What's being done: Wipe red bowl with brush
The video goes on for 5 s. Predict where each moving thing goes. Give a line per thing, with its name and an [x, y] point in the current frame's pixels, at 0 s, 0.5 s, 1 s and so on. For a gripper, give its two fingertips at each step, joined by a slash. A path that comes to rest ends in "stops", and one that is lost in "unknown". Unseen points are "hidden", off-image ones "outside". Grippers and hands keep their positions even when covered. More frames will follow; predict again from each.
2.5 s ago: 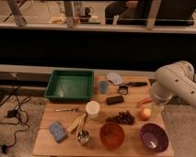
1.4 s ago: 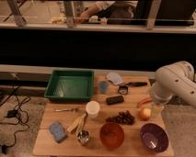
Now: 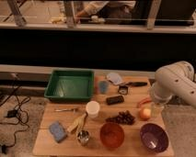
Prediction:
robot's right gripper: [153, 115]/[148, 93] [153, 115]/[148, 92] [153, 115]/[148, 92] [153, 115]/[148, 92] [153, 115]/[148, 92] [153, 115]/[148, 92] [153, 115]/[148, 92] [153, 115]/[148, 92] [153, 115]/[148, 92] [151, 112]/[145, 90] [146, 102]/[141, 82]

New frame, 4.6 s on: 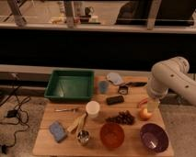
robot's right gripper: [150, 110]/[144, 88] [144, 101]/[140, 81] [139, 99]/[137, 80] [133, 93]/[133, 75] [133, 92]/[133, 74] [130, 91]/[130, 74] [131, 90]/[133, 73] [134, 90]/[137, 75] [132, 92]/[135, 77] [130, 92]/[131, 77] [130, 90]/[131, 76]

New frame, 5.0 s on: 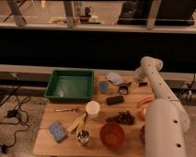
black dish brush: [131, 86] [130, 87] [130, 87] [129, 87] [126, 85] [126, 84] [129, 83] [131, 83] [134, 83] [134, 83] [137, 84]
robot's right gripper: [130, 90]/[131, 76] [133, 89]/[133, 78] [133, 88]/[133, 81] [132, 86]/[132, 83] [131, 82]/[131, 80] [130, 80]/[131, 77] [132, 77]/[133, 74] [138, 76]/[138, 73] [140, 78]/[140, 75] [140, 78]/[140, 75] [143, 78]/[143, 75]

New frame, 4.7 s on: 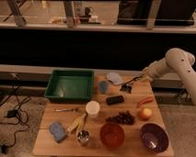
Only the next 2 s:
black dish brush: [134, 83] [139, 85] [140, 90] [141, 93] [142, 98]
robot's right gripper: [140, 78]/[140, 75] [146, 80]/[146, 76] [149, 86]/[149, 82] [149, 87]/[149, 83] [152, 93]/[151, 89]

